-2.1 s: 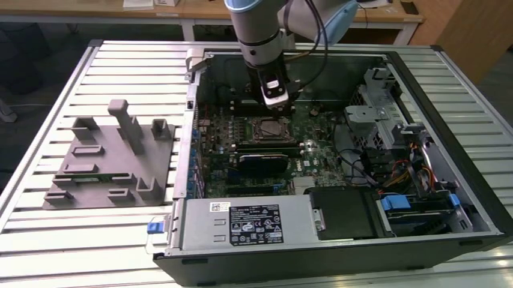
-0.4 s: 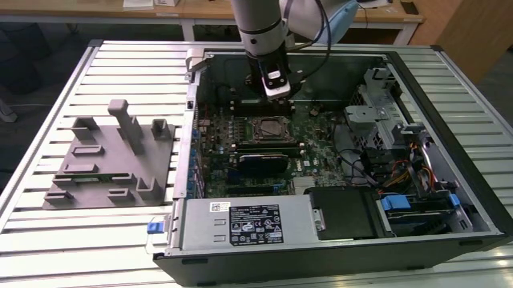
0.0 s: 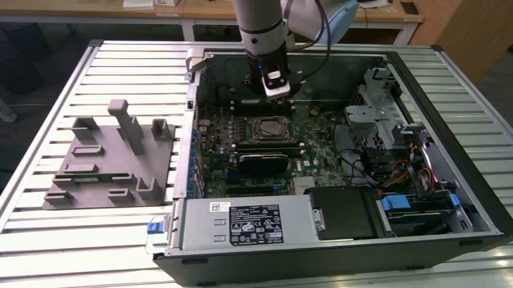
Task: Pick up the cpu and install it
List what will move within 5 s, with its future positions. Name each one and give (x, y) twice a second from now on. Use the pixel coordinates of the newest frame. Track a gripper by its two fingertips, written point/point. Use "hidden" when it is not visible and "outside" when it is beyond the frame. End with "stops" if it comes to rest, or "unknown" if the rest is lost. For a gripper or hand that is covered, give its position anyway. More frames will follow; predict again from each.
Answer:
gripper: (277, 109)/(277, 109) (272, 110)/(272, 110) (269, 111)/(269, 111) (270, 111)/(270, 111) (272, 113)/(271, 113) (272, 116)/(272, 116) (272, 119)/(272, 119) (273, 122)/(273, 122) (273, 124)/(273, 124) (273, 124)/(273, 123) (274, 120)/(273, 120)

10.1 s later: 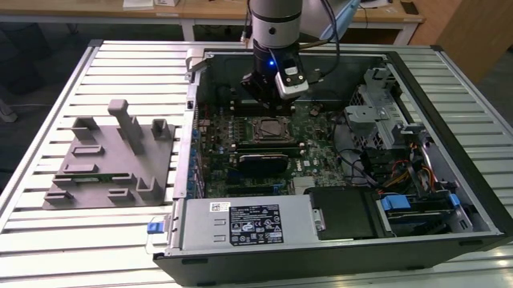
gripper: (273, 115)/(273, 115) (273, 116)/(273, 116) (274, 118)/(273, 117) (274, 120)/(274, 120) (274, 123)/(274, 123) (275, 125)/(274, 125) (275, 128)/(275, 128) (275, 131)/(275, 131) stops

